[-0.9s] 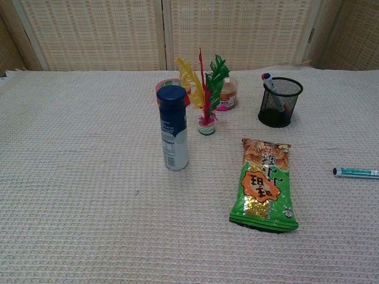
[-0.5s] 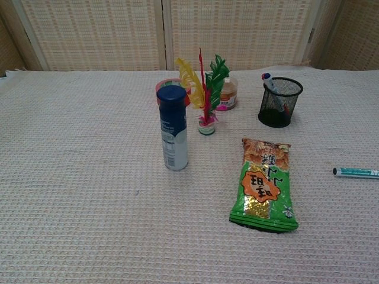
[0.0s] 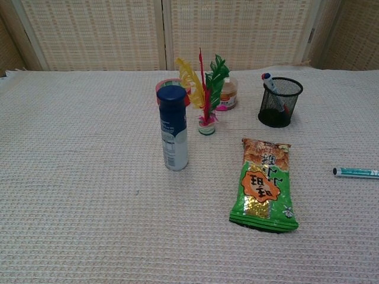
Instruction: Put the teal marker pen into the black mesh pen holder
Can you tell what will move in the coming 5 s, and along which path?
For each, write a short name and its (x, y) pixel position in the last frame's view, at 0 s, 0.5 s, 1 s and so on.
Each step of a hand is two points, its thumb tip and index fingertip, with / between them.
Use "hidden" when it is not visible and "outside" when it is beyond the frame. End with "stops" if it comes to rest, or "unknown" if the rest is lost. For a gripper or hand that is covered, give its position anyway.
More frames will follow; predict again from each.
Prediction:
teal marker pen: (365, 174) (365, 174) (365, 174) (365, 174) (365, 174) (365, 174) (365, 174) (365, 174) (367, 173) (356, 154) (320, 98)
five-fingered robot hand: outside outside outside (378, 172)/(365, 153) (367, 175)/(355, 157) (358, 173)/(343, 159) (357, 176)/(342, 163) (351, 178)/(338, 166) (352, 176)/(343, 166) (342, 158)/(333, 147) (310, 92)/(303, 75)

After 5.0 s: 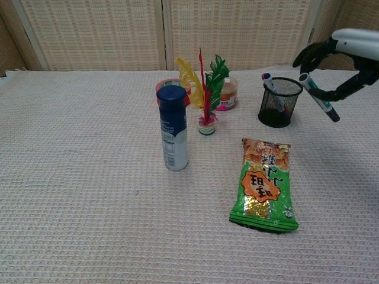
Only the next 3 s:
teal marker pen: (320, 98) (297, 31) (280, 56) (276, 94) stops
five-fingered robot hand: (310, 92)/(303, 75) (297, 16)/(290, 8) (277, 43)/(272, 37) (275, 64)/(266, 24) (349, 71)/(338, 38) outside outside

